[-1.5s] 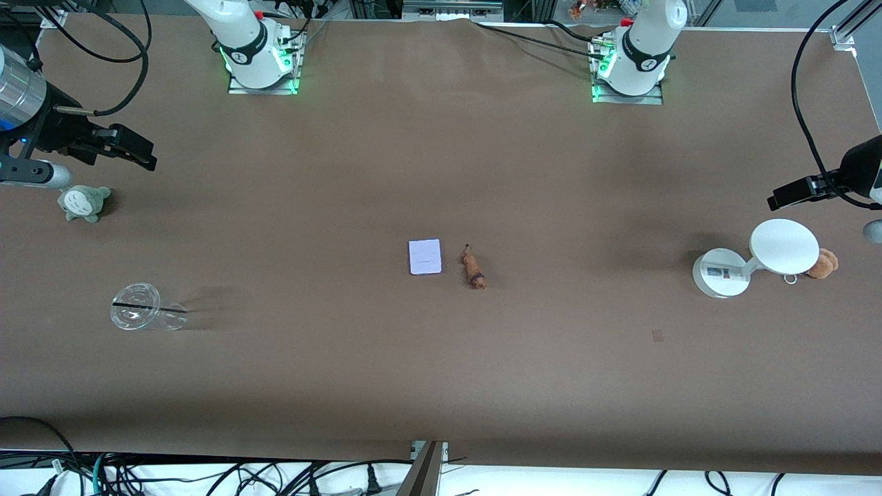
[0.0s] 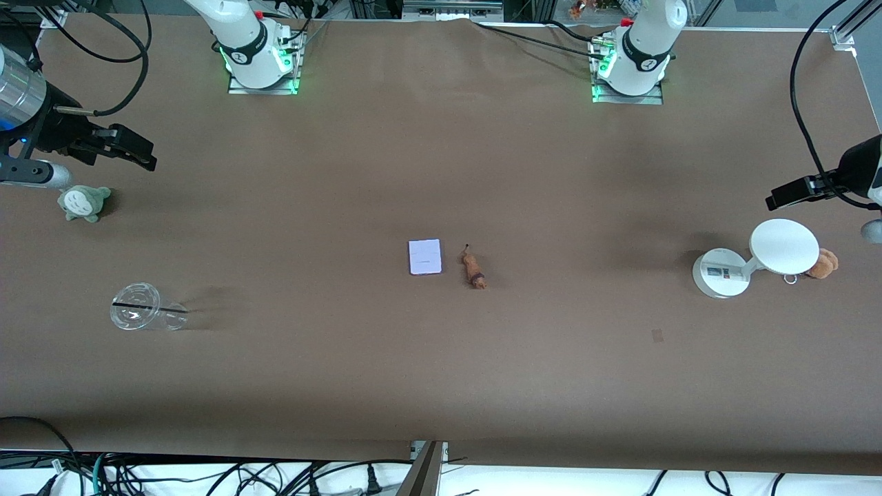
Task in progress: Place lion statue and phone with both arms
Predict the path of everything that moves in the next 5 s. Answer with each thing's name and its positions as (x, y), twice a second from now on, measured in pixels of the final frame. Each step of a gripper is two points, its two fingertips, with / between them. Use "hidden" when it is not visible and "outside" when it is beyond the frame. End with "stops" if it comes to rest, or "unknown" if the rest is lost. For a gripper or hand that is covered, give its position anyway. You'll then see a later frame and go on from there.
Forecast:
brown lion statue: (474, 269) (474, 269) (474, 269) (474, 269) hidden hidden hidden hidden hidden hidden (657, 269)
robot's left gripper: (769, 204)/(820, 193) (707, 215)/(754, 203) (567, 255)/(609, 241) (488, 264)/(524, 248) (462, 262)/(496, 246) (453, 269)/(486, 255) (456, 273)/(488, 260) (465, 273)/(483, 266) (480, 281)/(493, 276) (570, 276)/(585, 272) (646, 266)/(661, 263)
robot's right gripper: (97, 161)/(152, 166) (97, 161)/(152, 166) (97, 161)/(152, 166) (96, 162)/(151, 168) (96, 163)/(151, 168) (98, 164)/(153, 170) (105, 172)/(159, 177) (109, 175)/(162, 180) (109, 175)/(162, 180) (131, 176)/(183, 179) (192, 192)/(242, 190)

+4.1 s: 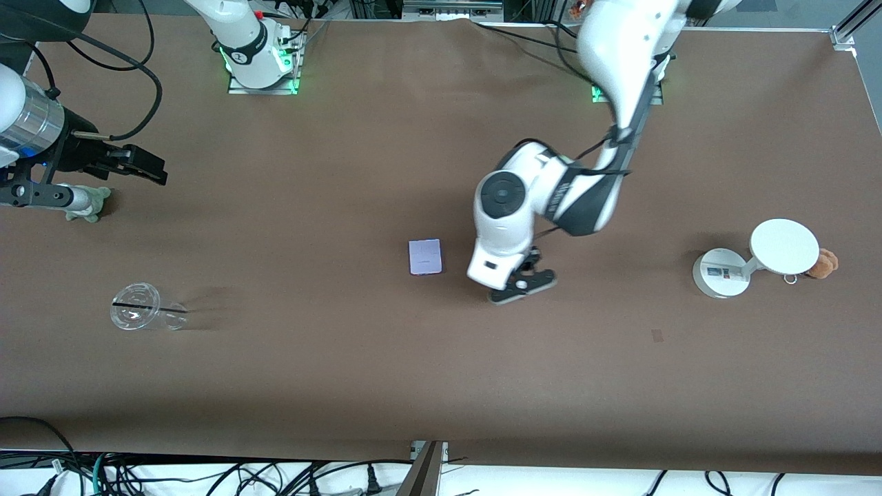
brown lion statue: hidden hidden (662, 268) (676, 265) stops
robot's left gripper: (499, 282)/(512, 277) (596, 272)/(611, 268) (656, 268)/(671, 266) (663, 266)/(677, 265) (671, 263)/(685, 263) (667, 261)/(681, 261) (668, 264)/(688, 263) (662, 253)/(703, 246) (728, 233)/(777, 219) (773, 208)/(824, 192) (779, 203)/(830, 188)
robot's right gripper: (110, 175)/(163, 180) (152, 178)/(203, 179) (218, 198)/(267, 198) (322, 227)/(364, 234) (385, 240)/(423, 243) (404, 246)/(440, 247) (409, 248)/(443, 248) (405, 257)/(440, 257) stops

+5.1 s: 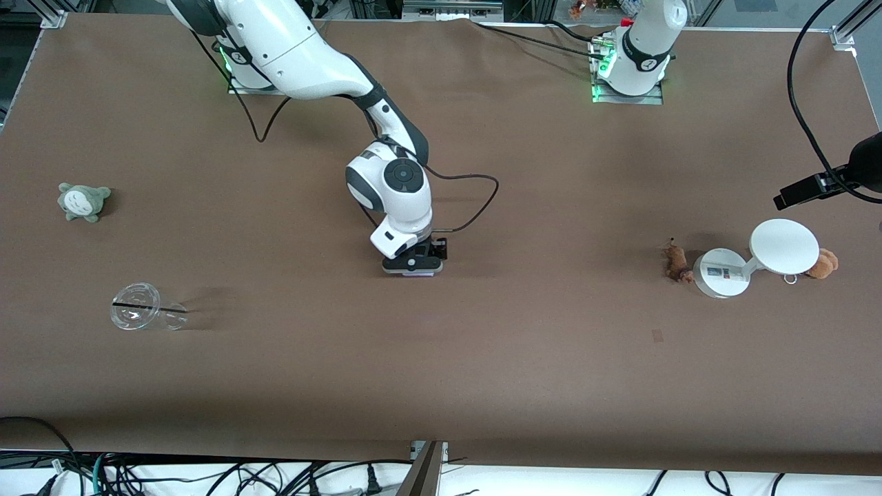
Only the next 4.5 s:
lavender folded phone: (418, 259) hidden (291, 285) (255, 289) stops
robot's right gripper: (402, 265)/(433, 264) (345, 279)/(378, 277) (275, 286)/(308, 286) (238, 295)/(269, 295) (237, 295)/(273, 294) (224, 287)/(262, 287) (201, 260)/(243, 261) (157, 188)/(205, 187) (124, 151)/(176, 151) (125, 154)/(177, 153)

